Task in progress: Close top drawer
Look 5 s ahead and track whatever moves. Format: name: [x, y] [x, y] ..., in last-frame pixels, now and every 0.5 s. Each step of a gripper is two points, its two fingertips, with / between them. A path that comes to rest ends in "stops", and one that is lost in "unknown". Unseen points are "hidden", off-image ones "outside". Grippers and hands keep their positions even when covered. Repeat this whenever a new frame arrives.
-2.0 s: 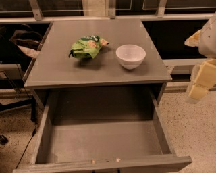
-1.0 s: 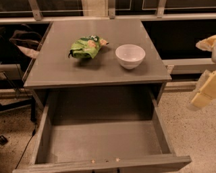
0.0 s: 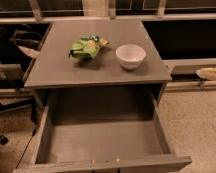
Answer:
yellow two-finger gripper: [196, 72]/[215, 145] [196, 72]/[215, 147] [200, 73]/[212, 148] [198, 75]/[188, 144] [195, 78]/[173, 139] [196, 85]/[166, 140] [202, 98]/[166, 151] [199, 110]/[166, 155] [185, 117]/[167, 141] [179, 124]/[174, 133] [177, 126]/[176, 130]

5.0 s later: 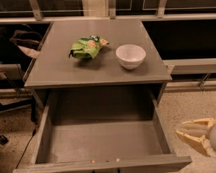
yellow two-finger gripper: [177, 126]/[176, 130] [175, 133]/[174, 137] [172, 141]/[171, 144] [172, 148]/[171, 151] [172, 155]/[170, 158] [174, 164]/[172, 167] [176, 170]/[174, 172] [173, 169]/[172, 171] [167, 164]/[166, 167] [164, 162]/[163, 165] [163, 162]/[162, 165]

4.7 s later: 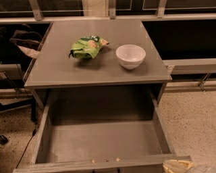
grey top drawer: [104, 132] [103, 131] [103, 127] [103, 124] [103, 123] [103, 121] [103, 119] [103, 116] [102, 111] [102, 107] [102, 102]
yellow two-finger gripper: [164, 162]/[163, 165] [163, 162]/[161, 165] [156, 156]/[155, 158] [150, 149]/[149, 152] [152, 151]/[150, 153] [151, 149]/[149, 151] [150, 147]/[149, 150] [148, 143]/[147, 146] [144, 135]/[143, 138] [139, 128]/[138, 131] [134, 120]/[133, 123]

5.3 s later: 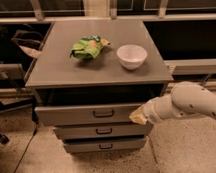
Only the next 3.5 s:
grey top drawer: [102, 99] [101, 99] [101, 97] [101, 96] stops
yellow two-finger gripper: [131, 115]/[130, 118] [130, 114]/[129, 117] [131, 110]/[129, 113] [131, 106]/[130, 109] [132, 107]/[131, 110] [135, 106]/[130, 115] [143, 101]/[126, 129] [148, 104]/[128, 136]

